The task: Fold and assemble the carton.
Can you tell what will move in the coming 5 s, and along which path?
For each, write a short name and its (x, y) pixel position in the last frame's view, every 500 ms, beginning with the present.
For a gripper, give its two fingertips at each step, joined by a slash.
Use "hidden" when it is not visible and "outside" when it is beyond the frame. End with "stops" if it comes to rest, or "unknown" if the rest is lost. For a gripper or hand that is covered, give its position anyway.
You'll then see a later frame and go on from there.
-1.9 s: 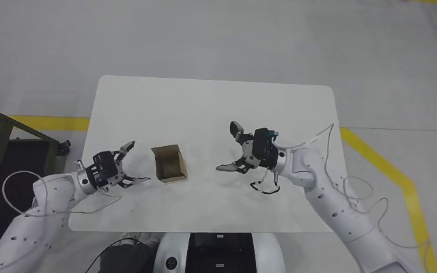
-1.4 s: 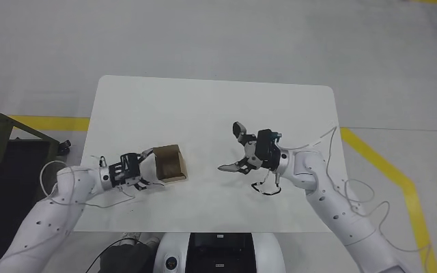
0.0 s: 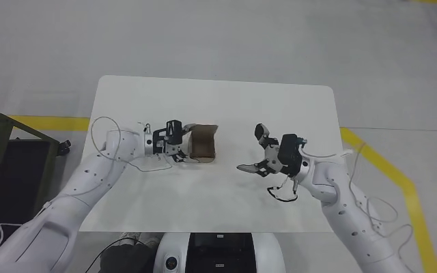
robot's left gripper: (196, 124)/(198, 163) (176, 126)/(181, 165) (158, 119)/(169, 158) (169, 110)/(184, 145) (169, 109)/(185, 142) (174, 111)/(189, 144) (177, 111)/(192, 146) (171, 105)/(187, 139) (160, 105)/(176, 138) (168, 109)/(183, 142) (170, 115)/(183, 147)
robot's right gripper: (237, 170)/(251, 128) (220, 183)/(228, 140) (209, 181)/(212, 142) (202, 181)/(204, 143) (199, 181)/(200, 142) (196, 184)/(196, 145) (191, 185)/(192, 147) (193, 180)/(194, 140) (206, 168)/(209, 126) (205, 152)/(210, 114) (199, 142)/(204, 116)

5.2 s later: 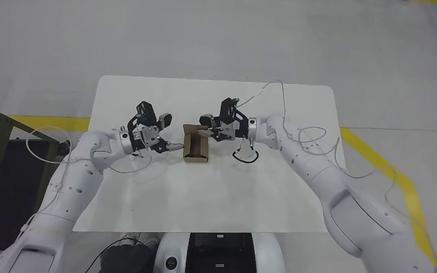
small brown cardboard carton: (196, 144) (195, 144) (196, 144) (197, 144) (196, 147) (195, 150) (196, 145) (195, 152) (192, 152) (192, 153) (185, 158)
robot's left gripper: (170, 116)/(183, 148) (176, 123)/(188, 156) (174, 129)/(184, 162) (178, 125)/(189, 157) (176, 126)/(188, 157) (174, 125)/(186, 156) (173, 125)/(186, 155) (174, 123)/(187, 154) (173, 123)/(186, 154) (167, 124)/(180, 153) (164, 123)/(178, 152)
robot's right gripper: (196, 133)/(199, 121) (197, 129)/(197, 128) (201, 126)/(201, 126) (197, 132)/(198, 131) (197, 144)/(199, 132) (197, 142)/(197, 142) (194, 165)/(198, 132) (192, 179)/(194, 140) (190, 183)/(191, 142) (189, 183)/(190, 140) (181, 183)/(182, 153)

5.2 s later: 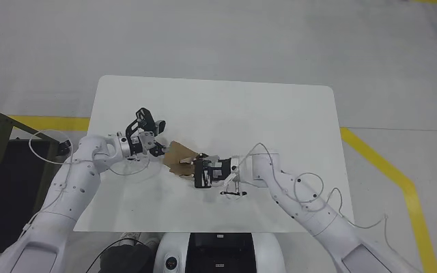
small brown cardboard carton: (182, 160) (179, 159) (190, 165) (199, 171) (199, 171) (193, 168) (187, 164) (184, 162) (184, 162) (188, 159) (193, 155)
robot's left gripper: (164, 123)/(178, 152) (166, 120)/(179, 150) (176, 118)/(188, 154) (167, 118)/(180, 151) (152, 114)/(167, 147) (145, 116)/(160, 149) (147, 121)/(160, 155) (140, 121)/(157, 152) (149, 134)/(163, 165) (159, 130)/(171, 163) (167, 121)/(179, 154)
robot's right gripper: (179, 178)/(180, 162) (185, 173)/(187, 154) (201, 183)/(210, 141) (204, 198)/(216, 157) (196, 197)/(211, 159) (192, 192)/(208, 156) (197, 178)/(201, 165) (204, 174)/(216, 144) (203, 167)/(216, 131) (201, 173)/(211, 137) (198, 189)/(206, 151)

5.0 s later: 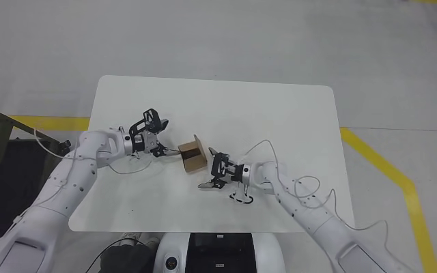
small brown cardboard carton: (193, 155) (196, 154) (199, 155) (201, 156) (202, 157) (199, 157) (205, 144) (206, 143) (204, 145) (201, 147) (199, 148)
robot's left gripper: (167, 121)/(179, 154) (167, 116)/(181, 147) (170, 114)/(184, 144) (180, 114)/(193, 143) (176, 113)/(190, 142) (169, 116)/(183, 143) (169, 120)/(180, 151) (173, 126)/(177, 168) (186, 127)/(188, 169) (190, 129)/(191, 171) (195, 134)/(195, 166)
robot's right gripper: (198, 189)/(206, 151) (204, 190)/(215, 153) (208, 176)/(214, 138) (208, 176)/(213, 139) (204, 178)/(210, 143) (201, 172)/(204, 148) (206, 159)/(211, 134) (209, 155)/(214, 129) (205, 163)/(210, 135) (204, 167)/(208, 138) (202, 167)/(206, 137)

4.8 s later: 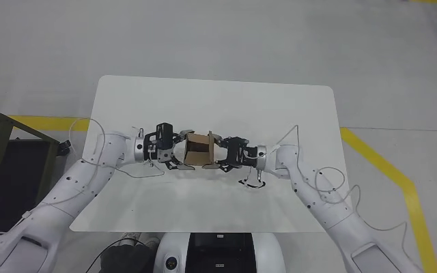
small brown cardboard carton: (199, 149) (199, 147) (197, 145) (197, 140) (198, 139) (197, 139) (197, 137) (197, 136) (197, 137) stops
robot's left gripper: (193, 130)/(194, 171) (194, 133)/(195, 166) (191, 133)/(193, 163) (186, 129)/(190, 158) (188, 127)/(192, 155) (189, 127)/(194, 154) (189, 125)/(194, 153) (185, 121)/(191, 149) (182, 121)/(188, 150) (184, 124)/(189, 153) (185, 124)/(190, 153)
robot's right gripper: (202, 167)/(206, 138) (202, 166)/(206, 137) (203, 173)/(209, 132) (212, 169)/(221, 125) (210, 185)/(213, 137) (201, 185)/(204, 140) (202, 151)/(206, 134) (217, 148)/(220, 128) (227, 151)/(227, 126) (216, 148)/(221, 133) (215, 144)/(218, 139)

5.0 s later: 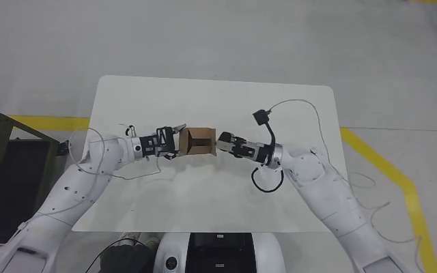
robot's right gripper: (215, 144)/(218, 139) (204, 149)/(209, 144) (196, 150)/(208, 142) (195, 147)/(210, 138) (200, 143)/(213, 137) (196, 145)/(214, 136) (197, 143)/(212, 136) (197, 139)/(212, 132) (199, 139)/(213, 132) (203, 135)/(216, 130) (199, 136)/(214, 130)

